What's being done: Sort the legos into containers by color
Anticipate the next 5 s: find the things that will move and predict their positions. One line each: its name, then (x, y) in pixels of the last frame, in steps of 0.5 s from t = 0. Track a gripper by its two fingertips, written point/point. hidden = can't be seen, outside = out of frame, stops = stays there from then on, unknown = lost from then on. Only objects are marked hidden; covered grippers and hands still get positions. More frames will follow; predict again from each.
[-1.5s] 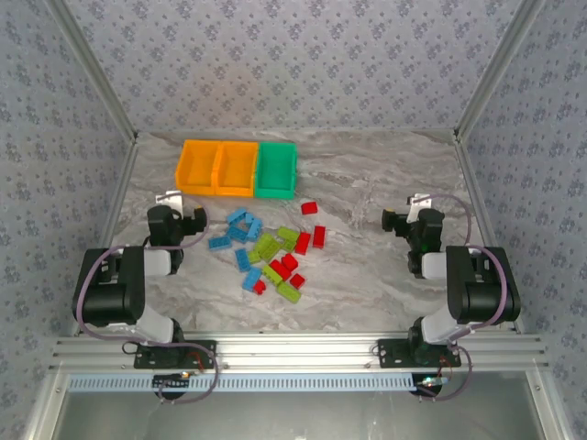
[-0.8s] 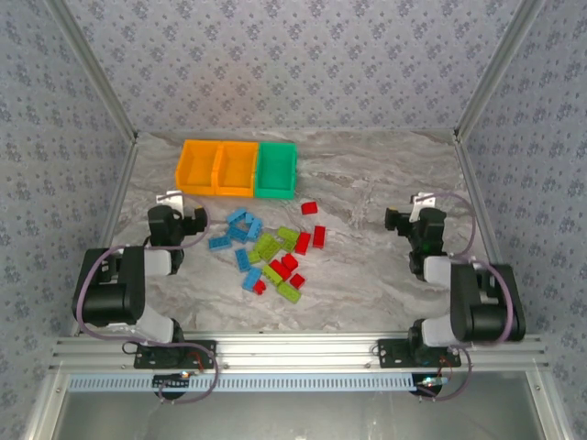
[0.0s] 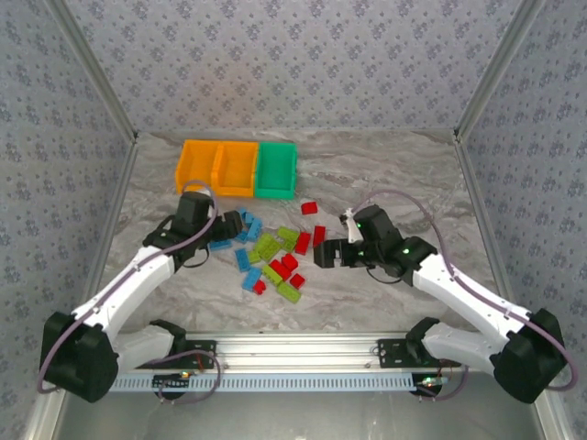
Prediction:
blue lego brick: (219, 243) hidden hidden hidden hidden (205, 166) hidden hidden (208, 164) stops
robot's left gripper: (207, 226)/(234, 219) (205, 246)/(231, 238) (205, 250)/(233, 243) (209, 246)/(227, 241) (181, 182)/(197, 172) (193, 163)/(208, 152) (193, 169)/(211, 154) (241, 211)/(267, 218) (237, 239)/(266, 257) (229, 240)/(257, 260) (197, 223)/(230, 232)
robot's right gripper: (317, 254)/(344, 252) (312, 251)/(339, 249) (313, 252)/(340, 251) (312, 252)/(340, 251) (315, 247)/(343, 246) (322, 242)/(350, 243) (330, 242)/(359, 245) (325, 237)/(354, 241) (313, 231)/(328, 233) (319, 206)/(328, 207) (274, 155)/(282, 155)

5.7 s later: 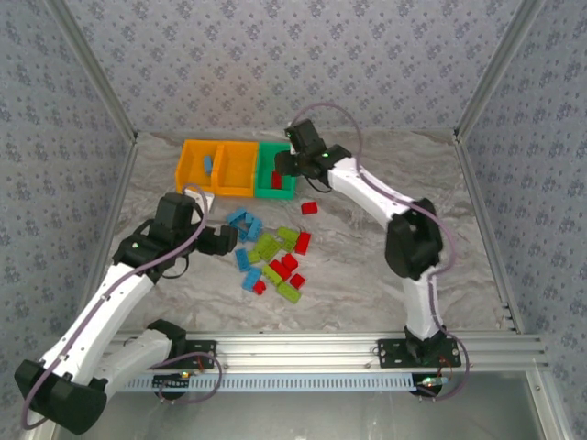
green lego brick: (271, 274) (271, 274) (271, 274) (272, 276) hidden hidden hidden hidden hidden (237, 171) (237, 171)
robot's left gripper: (198, 225)/(232, 232) (257, 224)/(282, 225) (265, 263)/(285, 264) (265, 271)/(282, 267) (262, 280)/(275, 277) (268, 278)/(275, 277) (242, 202)/(248, 200) (228, 167)/(238, 165) (229, 173)/(241, 171) (238, 230)/(259, 247) (239, 238)/(263, 265)
robot's right gripper: (281, 163)/(297, 162) (317, 213)/(339, 210) (328, 222)/(351, 221) (327, 222)/(350, 221) (327, 222)/(349, 222) (321, 226)/(343, 226) (317, 233)/(338, 232) (326, 235)/(348, 235) (322, 233)/(345, 233) (299, 206)/(322, 204) (307, 206)/(319, 205)

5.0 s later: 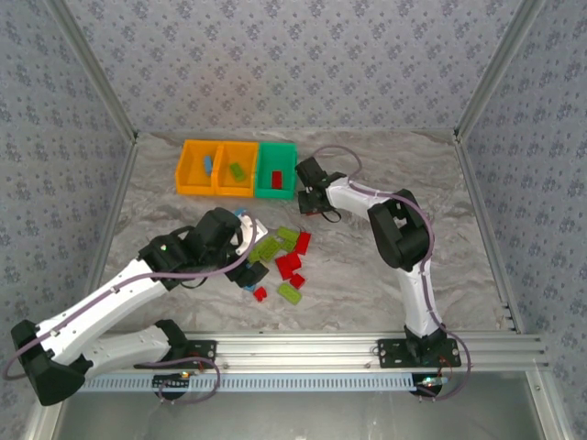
small red lego brick: (311, 210) hidden hidden hidden (281, 170) stops
blue lego brick: hidden hidden (238, 233) (238, 233) (238, 233) (234, 236) (230, 241) hidden hidden (192, 174) hidden
robot's left gripper: (239, 238)/(263, 266) (232, 234)/(257, 261) (217, 226)/(247, 250) (206, 222)/(239, 240) (209, 235)/(234, 222) (229, 238)/(247, 226) (227, 244)/(236, 238) (201, 185)/(211, 179) (196, 159)/(210, 152) (195, 159)/(213, 151) (214, 208)/(243, 224)
robot's right gripper: (307, 206)/(319, 205) (309, 200)/(321, 199) (271, 167)/(283, 166) (271, 170)/(289, 167) (284, 200)/(308, 190) (299, 228)/(324, 220) (299, 228)/(324, 221) (292, 232)/(317, 225) (292, 232)/(317, 226) (297, 230)/(325, 225) (266, 240)/(290, 231)

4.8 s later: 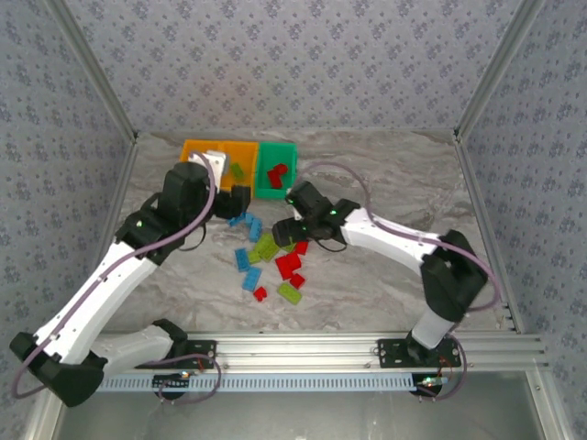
green lego brick: (270, 250) hidden hidden hidden hidden hidden (242, 179) stops
robot's left gripper: (216, 182)/(244, 187) (208, 232)/(235, 259) (211, 230)/(237, 260) (210, 230)/(236, 260) (200, 225)/(229, 251) (194, 223)/(225, 247) (193, 224)/(224, 247) (202, 220)/(235, 230) (211, 221)/(234, 223) (230, 212)/(243, 215) (225, 206)/(231, 207)
robot's right gripper: (280, 235)/(306, 228) (262, 254)/(285, 240) (262, 258)/(279, 244) (263, 255)/(276, 243) (253, 206)/(269, 197) (239, 167)/(254, 160) (243, 182)/(263, 169) (270, 199)/(294, 182) (304, 251)/(330, 235) stops

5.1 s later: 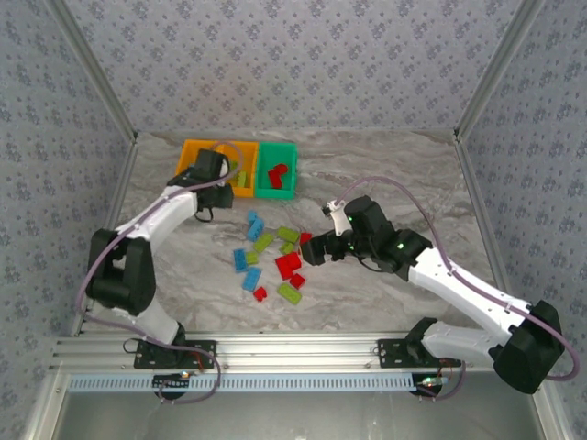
long red lego brick: (305, 244) (305, 244) (305, 244) (306, 244) (306, 238) (293, 193) (275, 168) (278, 172) (281, 176) stops
robot's left gripper: (218, 196)/(225, 197) (194, 160)/(203, 158) (201, 169)/(217, 165) (238, 214)/(259, 231) (232, 235)/(254, 265) (212, 224)/(240, 247) (210, 224)/(239, 246) (207, 222)/(237, 242) (219, 219)/(245, 216) (242, 216)/(260, 211) (247, 216)/(253, 214)
robot's right gripper: (303, 247)/(330, 235) (303, 243)/(329, 232) (306, 234)/(336, 229) (295, 235)/(317, 236) (305, 244)/(316, 244) (287, 194)/(298, 192) (272, 169)/(283, 166) (274, 169)/(290, 164) (283, 198)/(307, 188) (297, 227)/(323, 219) (296, 228)/(323, 223)

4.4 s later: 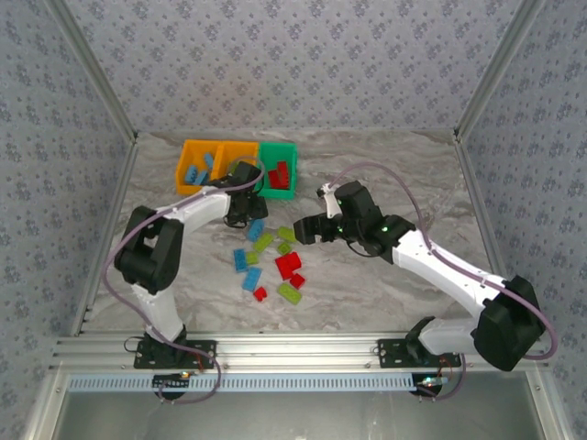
green lego brick: (288, 235) (288, 235) (288, 235) (288, 235) (288, 235) (283, 224) (272, 198) (261, 172) (247, 158) hidden (246, 166)
robot's left gripper: (240, 217)/(260, 212) (248, 215)/(254, 214) (211, 169)/(217, 167) (188, 146)/(198, 143) (190, 159)/(201, 154) (219, 212)/(235, 218) (211, 237)/(232, 254) (204, 229)/(234, 251) (192, 229)/(225, 248) (191, 231)/(224, 249) (200, 233)/(230, 245)
robot's right gripper: (297, 227)/(323, 220) (296, 229)/(323, 223) (297, 232)/(324, 226) (299, 241)/(327, 234) (297, 244)/(327, 237) (276, 236)/(304, 227) (285, 234)/(298, 230) (278, 204)/(286, 202) (242, 162)/(249, 160) (243, 161)/(256, 156) (280, 186)/(295, 177)

